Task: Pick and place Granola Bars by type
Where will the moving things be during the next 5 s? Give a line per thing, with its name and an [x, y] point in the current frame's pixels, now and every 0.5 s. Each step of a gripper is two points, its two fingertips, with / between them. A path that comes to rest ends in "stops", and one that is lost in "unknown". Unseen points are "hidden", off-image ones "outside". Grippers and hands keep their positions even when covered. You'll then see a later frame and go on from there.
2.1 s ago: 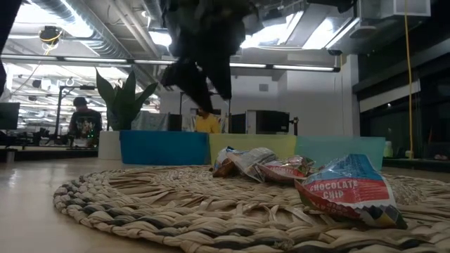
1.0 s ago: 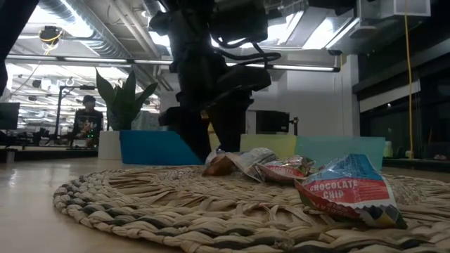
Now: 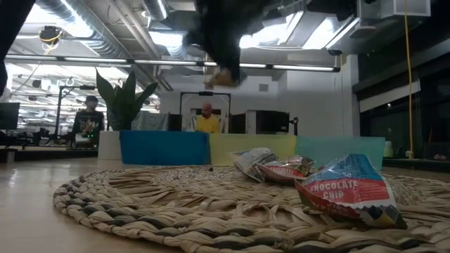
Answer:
blue and orange granola bar: [225, 78] hidden hidden hidden hidden hidden hidden hidden [204, 2] [231, 29] [261, 57]
robot's left gripper: [233, 80]/[235, 79] outside outside outside outside outside outside outside outside outside outside
robot's right gripper: outside/[307, 9] outside/[297, 14] outside/[276, 3] outside outside outside outside outside outside outside [251, 43]/[252, 45]

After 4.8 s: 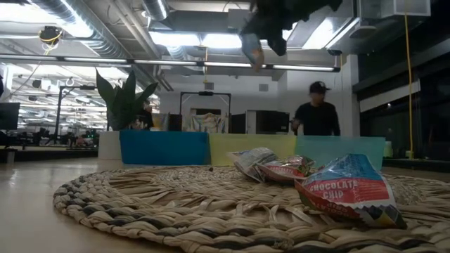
blue and orange granola bar: [253, 52] [270, 73] [267, 108] [263, 135] [262, 138] hidden hidden hidden hidden hidden hidden
robot's left gripper: outside outside outside outside outside outside [190, 46]/[191, 33] [208, 69]/[206, 54] [238, 95]/[245, 81] [224, 144]/[241, 132] [248, 133]/[274, 115]
robot's right gripper: [241, 34]/[241, 37] [261, 61]/[262, 62] [255, 108]/[256, 109] [247, 128]/[248, 129] [247, 129]/[249, 133] [240, 95]/[246, 102] [264, 20]/[268, 29] outside outside outside outside

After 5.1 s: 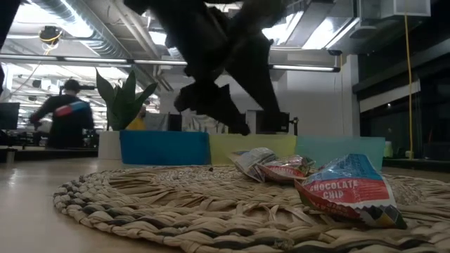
silvery granola bar: [254, 164] [250, 160] [240, 160] [244, 158] [249, 144] [256, 122] [247, 56] [235, 48] [230, 82] [238, 118] [243, 127]
robot's left gripper: [251, 134]/[277, 118] [264, 161]/[291, 153] [251, 169]/[268, 165] [257, 169]/[261, 168] [274, 158]/[277, 157] [274, 135]/[277, 134] [255, 54]/[258, 53] [246, 55]/[248, 55] [237, 83]/[238, 82] [245, 120]/[245, 119] [255, 128]/[255, 128]
robot's right gripper: outside outside outside outside/[365, 6] [383, 20]/[366, 35] [392, 43]/[369, 57] [369, 61]/[354, 68] [366, 65]/[356, 71] [359, 70]/[358, 70] [357, 74]/[354, 75] [357, 73]/[354, 75]

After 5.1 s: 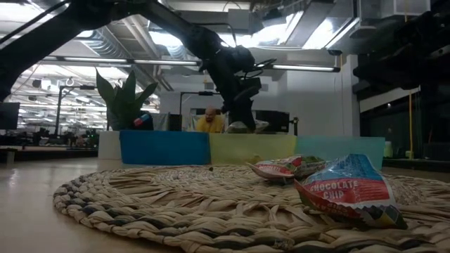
robot's left gripper: [254, 128]/[254, 128] [253, 143]/[253, 143] [248, 147]/[248, 147] [243, 144]/[246, 146] [267, 102]/[272, 101] [289, 69]/[293, 62] [302, 29]/[305, 18] outside outside [291, 45]/[318, 23] [277, 125]/[314, 112]

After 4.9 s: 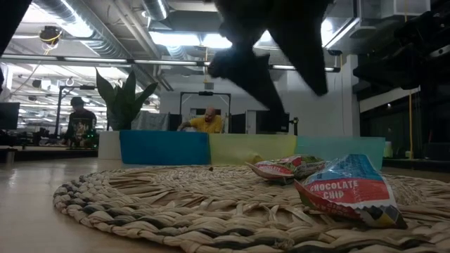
green and red granola bar: [288, 169] [291, 168] [294, 168] [298, 162] [305, 121] [326, 44] hidden hidden [219, 15] [197, 53] [192, 87]
blue and red chocolate chip bar: [350, 192] [356, 193] [363, 195] [370, 197] [379, 200] stops
round woven placemat: [260, 207] [262, 208] [264, 209] [262, 210] [248, 212] stops
robot's left gripper: [283, 113]/[321, 95] [268, 153]/[302, 147] [277, 183]/[313, 183] [285, 180]/[301, 179] [294, 132]/[302, 131] [314, 40]/[321, 35] outside outside [225, 25]/[226, 24] [203, 54]/[204, 54] [192, 94]/[193, 94]

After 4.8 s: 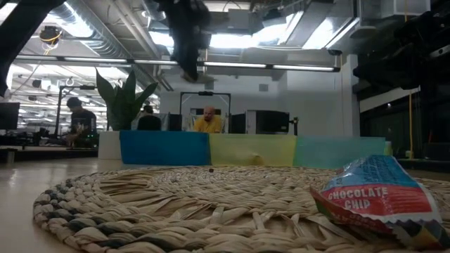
green and red granola bar: [191, 75] [193, 105] [185, 127] hidden hidden hidden hidden hidden hidden hidden hidden
robot's left gripper: [195, 79]/[196, 79] [191, 109]/[191, 109] [182, 128]/[182, 128] [170, 139]/[170, 139] [169, 139]/[170, 140] [181, 130]/[183, 132] [208, 111]/[209, 113] [230, 87]/[232, 87] [261, 30]/[264, 24] outside outside

